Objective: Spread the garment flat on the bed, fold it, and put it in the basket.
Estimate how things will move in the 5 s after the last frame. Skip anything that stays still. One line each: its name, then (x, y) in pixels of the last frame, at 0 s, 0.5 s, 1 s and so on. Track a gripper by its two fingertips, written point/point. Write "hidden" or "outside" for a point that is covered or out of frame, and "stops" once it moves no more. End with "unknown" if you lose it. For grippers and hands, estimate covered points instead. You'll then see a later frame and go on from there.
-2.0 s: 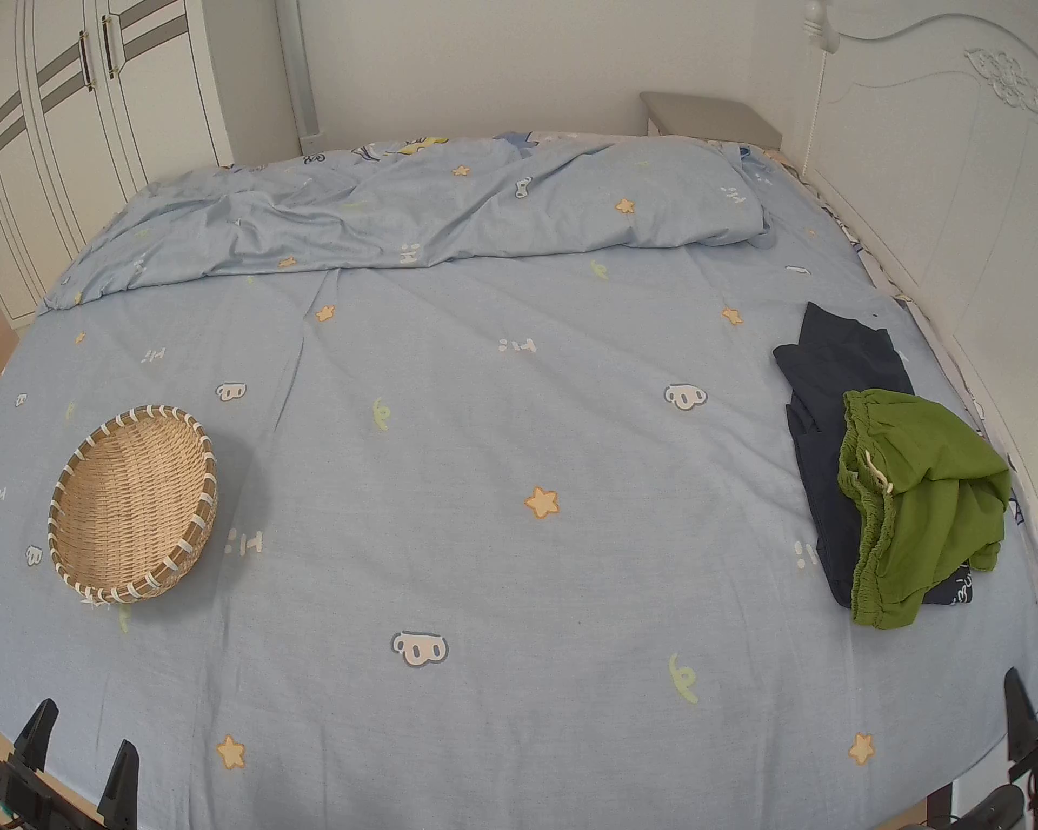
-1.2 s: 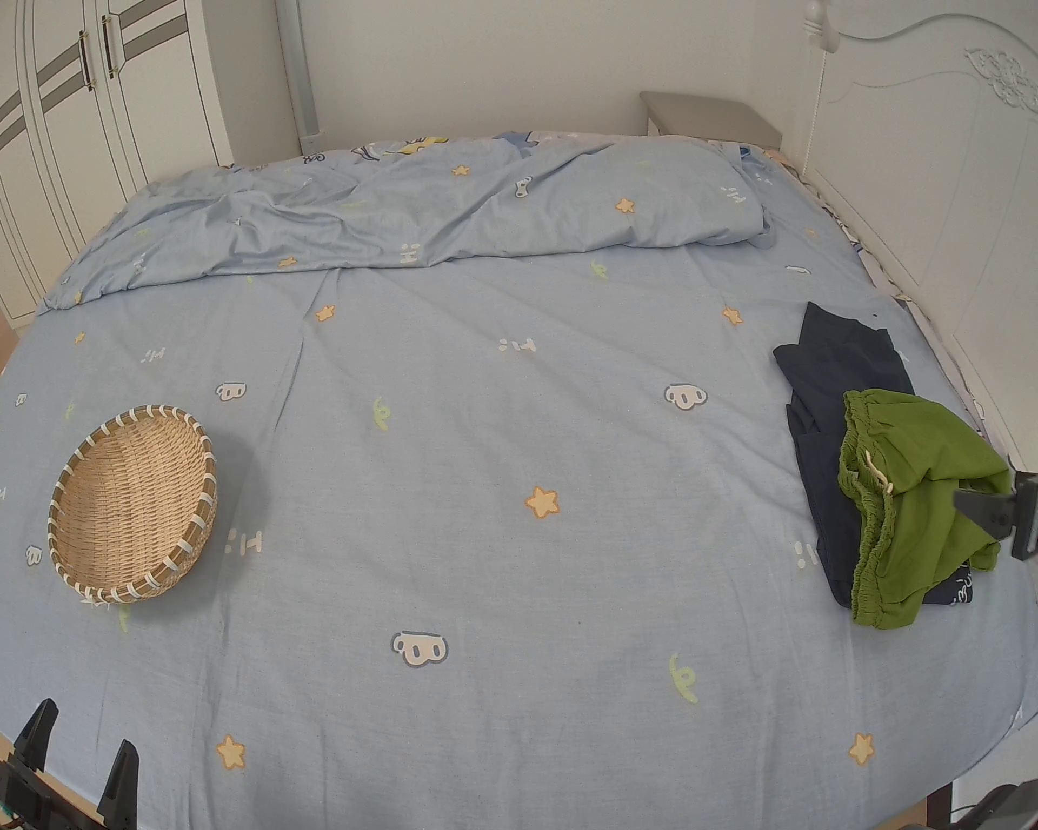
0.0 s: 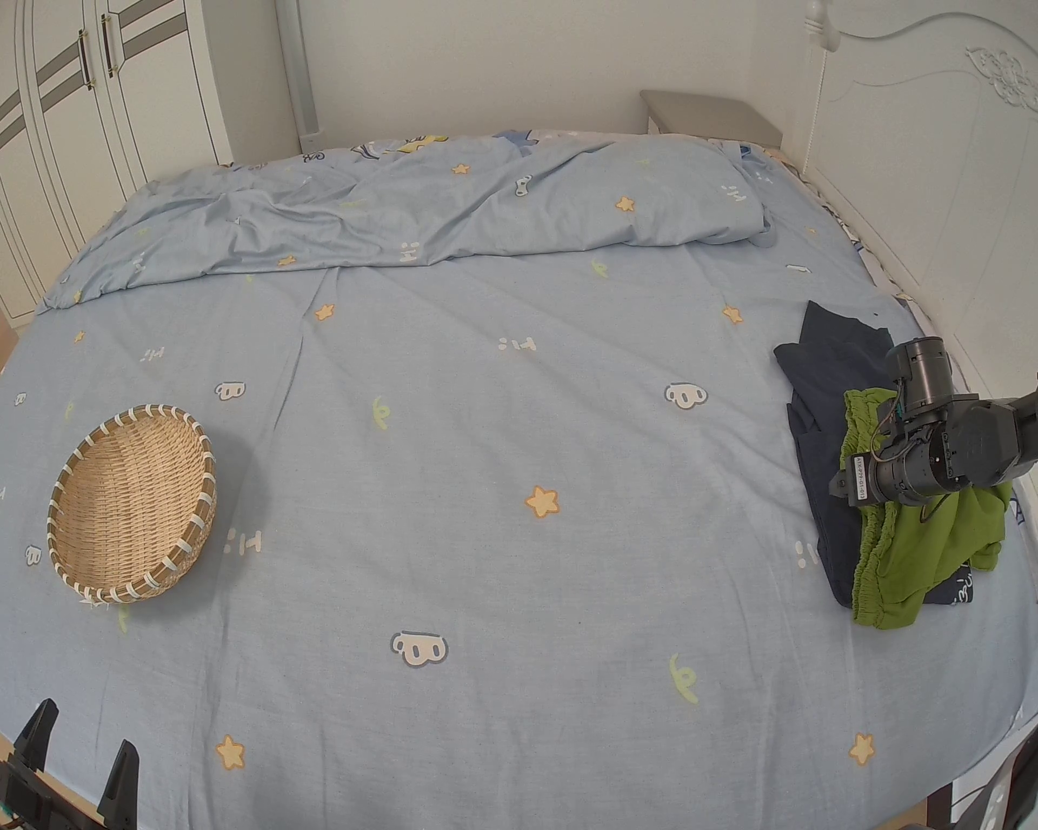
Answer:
green shorts: (918, 499) (917, 500) (914, 504) (813, 511) (641, 556) (586, 595) (568, 601) stops
robot's left gripper: (49, 696)/(123, 739) (49, 696)/(123, 739) (49, 696)/(123, 739) (49, 696)/(123, 739) (49, 696)/(123, 739) (49, 696)/(123, 739) (53, 696)/(129, 745) (53, 696)/(133, 748) (14, 648)/(69, 720) (174, 652)/(226, 697) (305, 681)/(354, 713)
robot's right gripper: (829, 487)/(886, 476) (852, 480)/(858, 479) (829, 449)/(837, 448) (705, 396)/(714, 397) (447, 418)/(460, 419) (347, 477)/(420, 476) (352, 512)/(469, 507) (630, 430)/(714, 457) (806, 384)/(846, 433) (837, 387)/(871, 435) (846, 393)/(881, 437)

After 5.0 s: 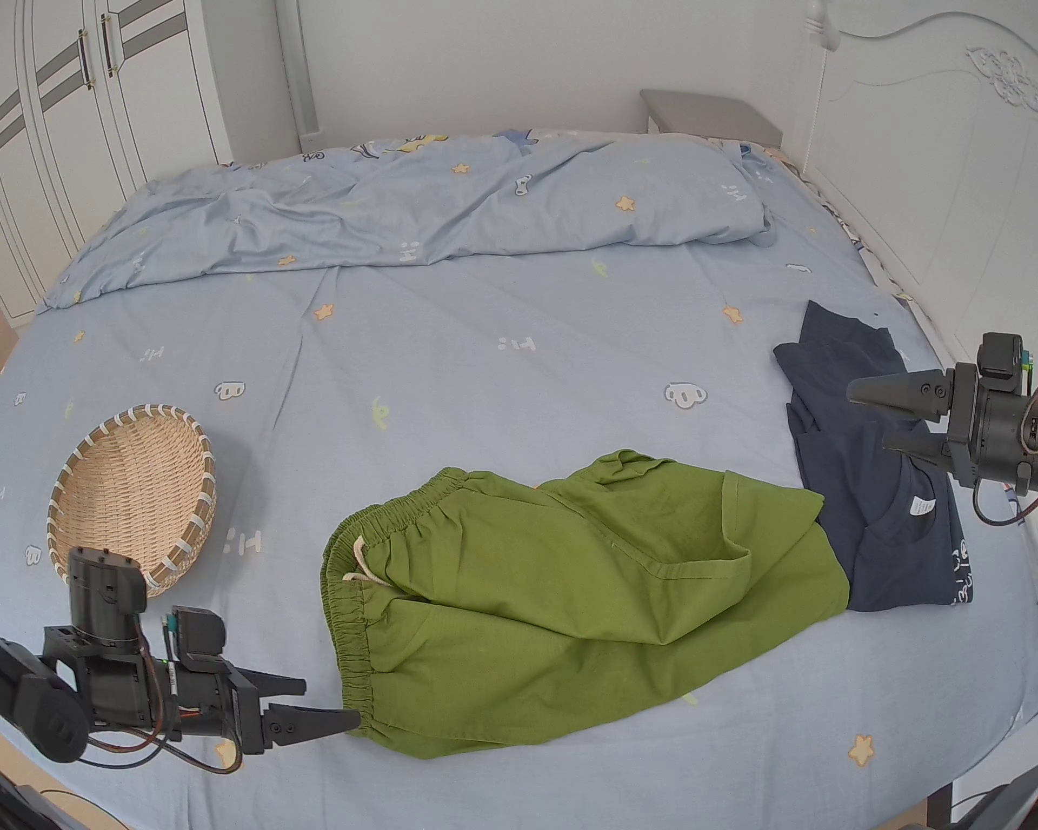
green shorts: (568, 601) (568, 601) (568, 601) (565, 603) (542, 621) (524, 632) stops
robot's left gripper: (299, 679)/(349, 711) (339, 712)/(383, 733) (364, 697)/(403, 714) (353, 706)/(357, 706) (291, 713)/(294, 712) (257, 709)/(260, 709) stops
robot's right gripper: (846, 392)/(881, 436) (841, 406)/(878, 446) (838, 411)/(875, 451) (835, 412)/(873, 452) (817, 518)/(858, 540) (800, 676)/(842, 672) (781, 724)/(820, 707) (758, 728)/(795, 714) (744, 720)/(772, 710) (754, 713)/(776, 710) (780, 712)/(783, 713)

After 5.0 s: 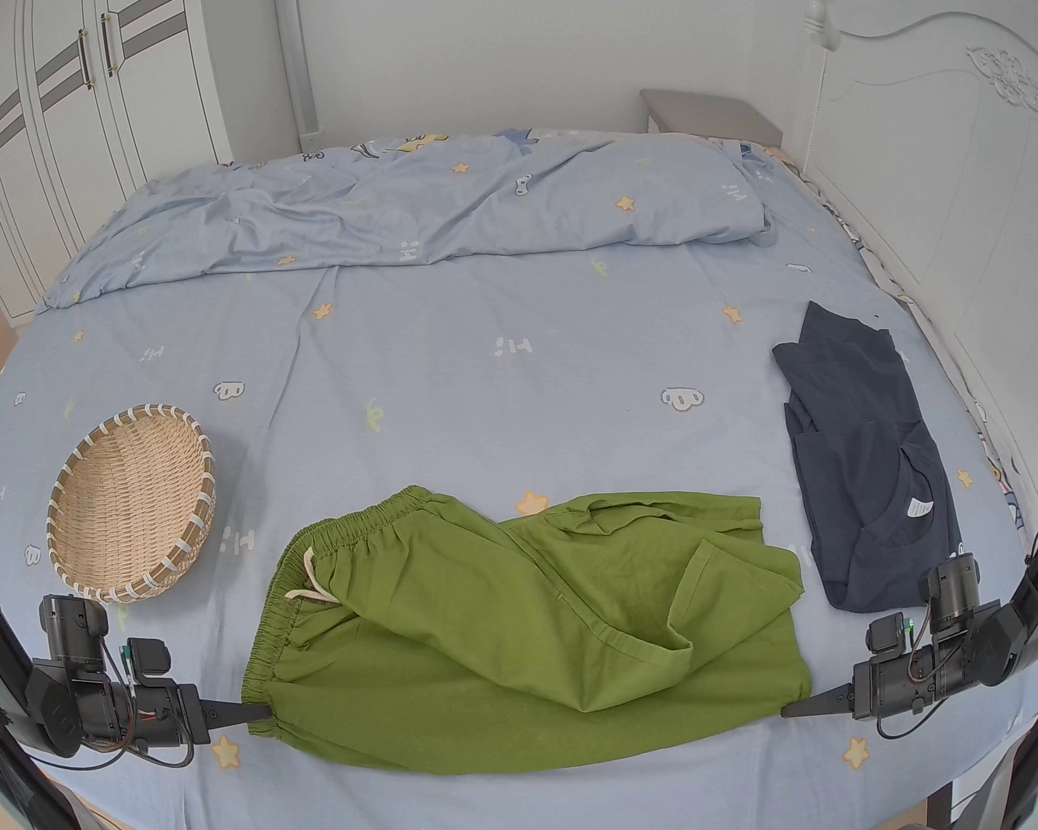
green shorts: (522, 634) (525, 649) (522, 665) (520, 681) (519, 687) (519, 687) (519, 687) (519, 687) (519, 687) (518, 686) (509, 675)
robot's left gripper: (259, 705)/(262, 704) (260, 749)/(263, 749) (247, 762)/(250, 761) (241, 749)/(244, 749) (229, 755)/(263, 748) (191, 675)/(223, 658) (239, 514)/(287, 490) (353, 508)/(412, 489) (379, 546)/(422, 535) (395, 545)/(400, 543) (308, 488)/(313, 486)
robot's right gripper: (779, 711)/(781, 711) (786, 750)/(788, 750) (791, 784)/(794, 783) (791, 785)/(794, 784) (775, 784)/(806, 771) (807, 716)/(837, 697) (834, 532)/(858, 510) (803, 517)/(840, 497) (794, 522)/(833, 504) stops

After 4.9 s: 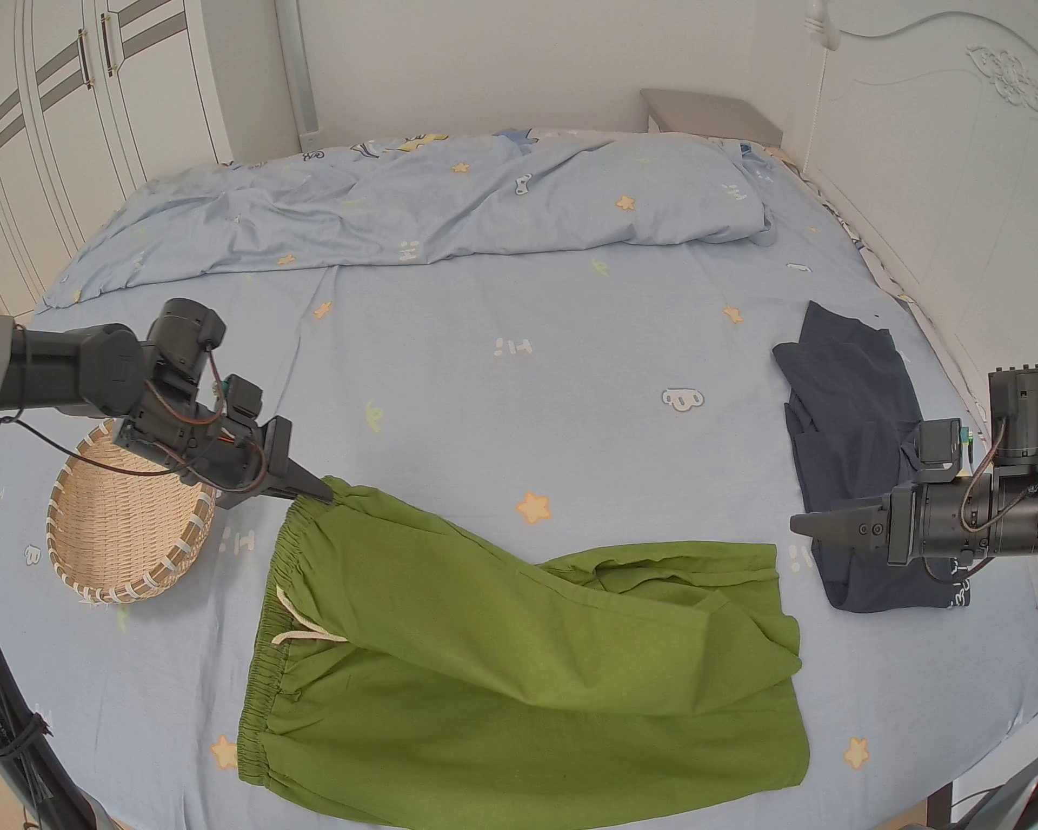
robot's left gripper: (320, 491)/(325, 489) (276, 496)/(280, 494) (246, 513)/(250, 513) (259, 526)/(263, 526) (279, 539)/(283, 539) (293, 551)/(297, 551) stops
robot's right gripper: (789, 524)/(828, 507) (780, 530)/(821, 516) (753, 564)/(796, 548) (687, 621)/(732, 592) (672, 713)/(717, 668) (730, 807)/(769, 751) (767, 688)/(808, 653) (749, 648)/(793, 632) (736, 671)/(781, 652) (745, 665)/(788, 645) (740, 677)/(784, 651)

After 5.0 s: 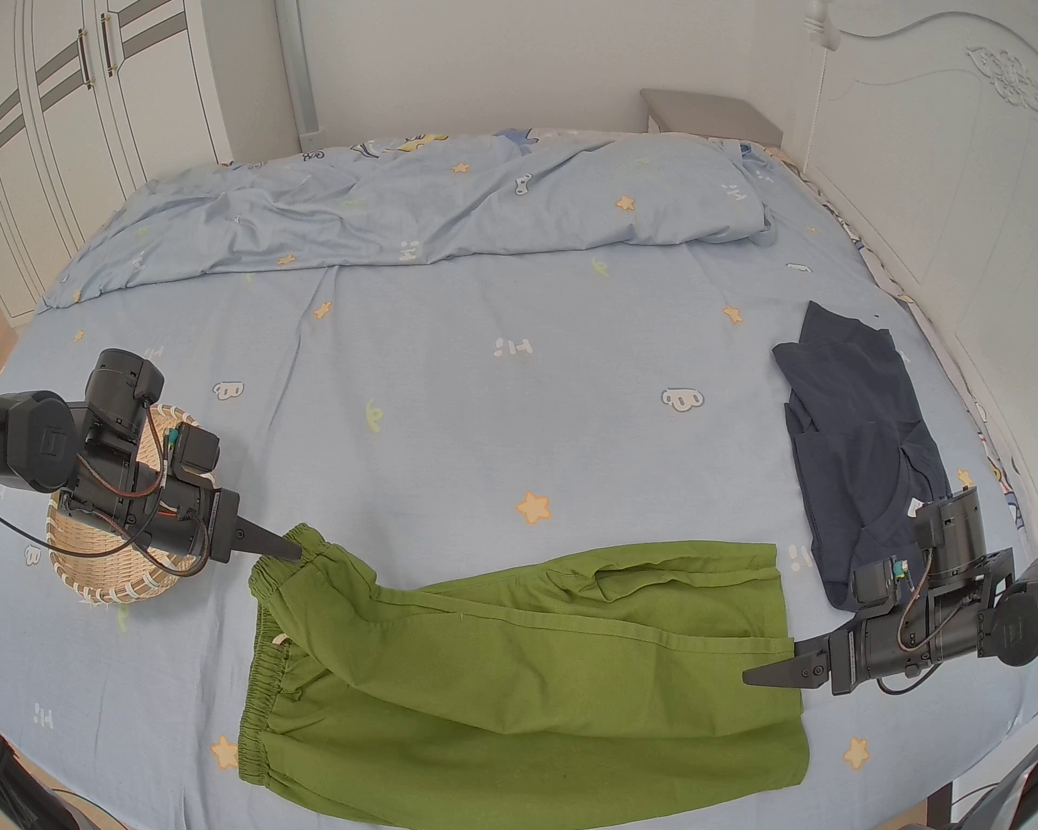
green shorts: (517, 689) (517, 689) (516, 684) (516, 660) (526, 622) (528, 594) (531, 581) (533, 577) (534, 581) (534, 587) (534, 592)
robot's left gripper: (290, 543)/(294, 544) (290, 545)/(294, 545) (288, 534)/(292, 534) (288, 453)/(292, 452) (276, 415)/(280, 413) (266, 405)/(270, 403) (271, 393)/(274, 391) (279, 400)/(282, 398) (276, 409)/(292, 401) (267, 417)/(309, 396) (258, 405)/(300, 379)
robot's right gripper: (740, 677)/(784, 651) (766, 663)/(769, 661) (768, 649)/(770, 647) (775, 514)/(778, 513) (761, 373)/(764, 373) (737, 314)/(740, 315) (718, 299)/(721, 300) (724, 323)/(726, 323) (720, 343)/(725, 344) (698, 354)/(745, 363) (715, 470)/(761, 478)

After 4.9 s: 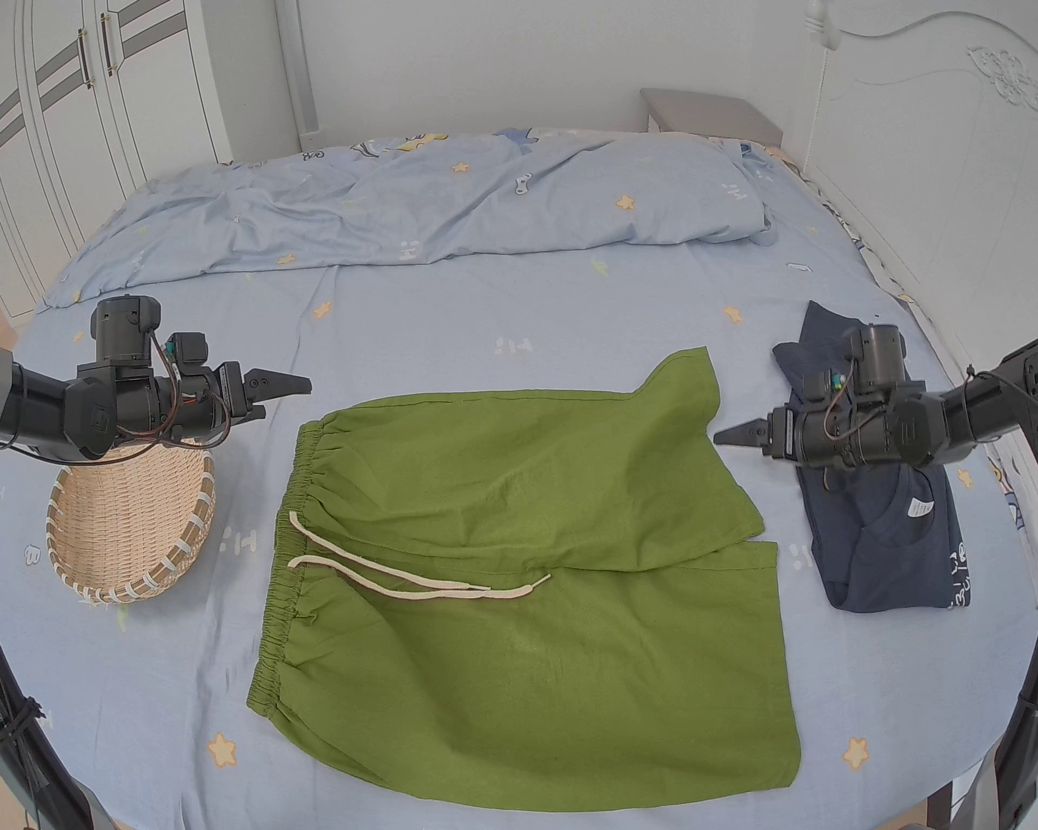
robot's left gripper: (260, 406)/(302, 382) (253, 398)/(296, 370) (255, 395)/(298, 367) (256, 397)/(299, 369) (263, 428)/(306, 400) (247, 590)/(291, 567) (249, 702)/(291, 694) (259, 720)/(302, 711) (268, 692)/(310, 685) (282, 695)/(286, 695) (252, 713)/(256, 712)
robot's right gripper: (712, 441)/(758, 451) (719, 521)/(761, 523) (738, 523)/(740, 523) (777, 543)/(779, 543) (772, 559)/(803, 561) (791, 573)/(832, 576) (790, 654)/(830, 644) (783, 655)/(823, 640) (786, 650)/(826, 635) (786, 653)/(826, 638) (778, 726)/(820, 704)

